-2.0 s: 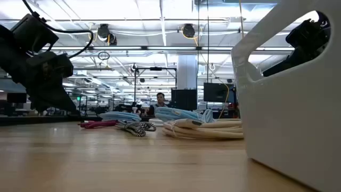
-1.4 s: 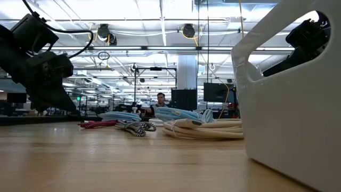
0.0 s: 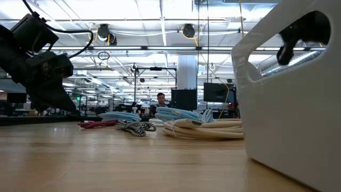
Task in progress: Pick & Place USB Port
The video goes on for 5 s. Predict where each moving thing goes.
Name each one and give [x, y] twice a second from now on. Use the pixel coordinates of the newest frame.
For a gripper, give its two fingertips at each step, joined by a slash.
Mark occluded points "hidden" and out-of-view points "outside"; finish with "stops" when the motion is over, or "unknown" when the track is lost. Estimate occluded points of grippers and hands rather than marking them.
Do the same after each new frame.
light blue coiled cable: [120, 117] [120, 117] [120, 117] [120, 117] [120, 117] [120, 117] [120, 117] [120, 117] [120, 117] [122, 112] [133, 87]
robot's left gripper: [75, 111]/[75, 110] [75, 111]/[75, 110] [75, 111]/[75, 110] [104, 24]/[104, 22] outside [120, 12]/[121, 11] [97, 81]/[109, 79] [95, 104]/[115, 106] [98, 106]/[119, 106] [93, 124]/[116, 122] [103, 124]/[106, 124]
robot's right gripper: [259, 33]/[259, 33] outside outside outside outside outside outside outside outside outside outside

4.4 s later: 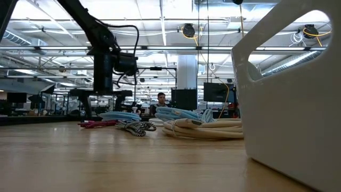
light blue coiled cable: [120, 117] [131, 92] [141, 67] [158, 41] [177, 24] [171, 21] [169, 20] [177, 25] [183, 25] [183, 13] hidden
robot's left gripper: [90, 121]/[113, 120] [97, 125]/[108, 124] [119, 101]/[121, 100] [148, 48]/[149, 47] [172, 46]/[173, 44] [159, 42]/[160, 40] [155, 41]/[157, 40] [162, 45]/[164, 43] [177, 43]/[178, 42] [172, 31]/[174, 28] [134, 13]/[140, 7]
robot's right gripper: outside outside outside outside/[208, 0] outside/[195, 8] outside/[196, 20] [195, 5]/[195, 27] [194, 5]/[195, 27] [194, 5]/[195, 26] [198, 5]/[197, 8] outside

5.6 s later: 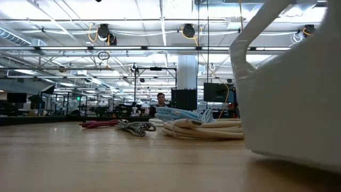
white plastic basket: [293, 90] [293, 94] [293, 95] [292, 95] [292, 95] [291, 95] [291, 95] [291, 95] [291, 95] [289, 95] [286, 95]
robot's left gripper: [101, 2]/outside [99, 2]/outside [88, 20]/[94, 15] [86, 22]/[93, 18] [88, 21]/[94, 17] [88, 21]/[94, 17] [92, 20]/[99, 15] [108, 12]/[115, 5] [113, 9]/outside [120, 9]/[129, 0] [119, 7]/outside
robot's right gripper: outside outside outside outside outside outside outside [274, 20]/[278, 29] [309, 72]/[297, 77] [298, 109]/[286, 110] [285, 119]/[272, 118]

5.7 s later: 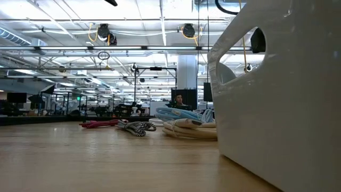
robot's left gripper: [117, 6]/outside [121, 10]/[129, 1] [121, 10]/[128, 2] [120, 10]/[124, 2] [114, 11]/[117, 3] [113, 10]/[117, 2] [97, 27]/[103, 24] [87, 30]/[94, 29] [133, 15]/[139, 6] outside outside
robot's right gripper: [290, 102]/[282, 105] [286, 118]/[296, 122] [284, 119]/[299, 122] [290, 129]/[309, 130] [288, 140]/[304, 142] [267, 134]/[267, 134] [203, 65]/[203, 65] outside outside outside outside

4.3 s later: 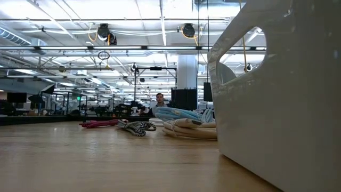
teal braided cable: hidden hidden hidden hidden hidden hidden hidden [230, 9] [231, 28] [235, 17] [253, 36]
robot's left gripper: outside outside outside outside outside outside outside outside [278, 20]/[281, 15] [287, 5]/outside [305, 12]/[307, 7]

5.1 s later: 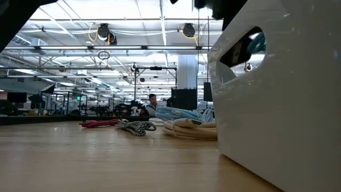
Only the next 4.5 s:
robot's left gripper: [312, 24]/[314, 19] [303, 54]/[305, 50] [304, 58]/[306, 54] [293, 71]/[305, 52] outside outside [118, 20]/[121, 17] [96, 32]/[99, 25] [97, 28]/[100, 21] [95, 26]/[97, 18]
robot's right gripper: outside outside outside outside outside outside [203, 7]/[208, 17] [213, 73]/[219, 76] [225, 112]/[229, 112] [222, 110]/[222, 108]

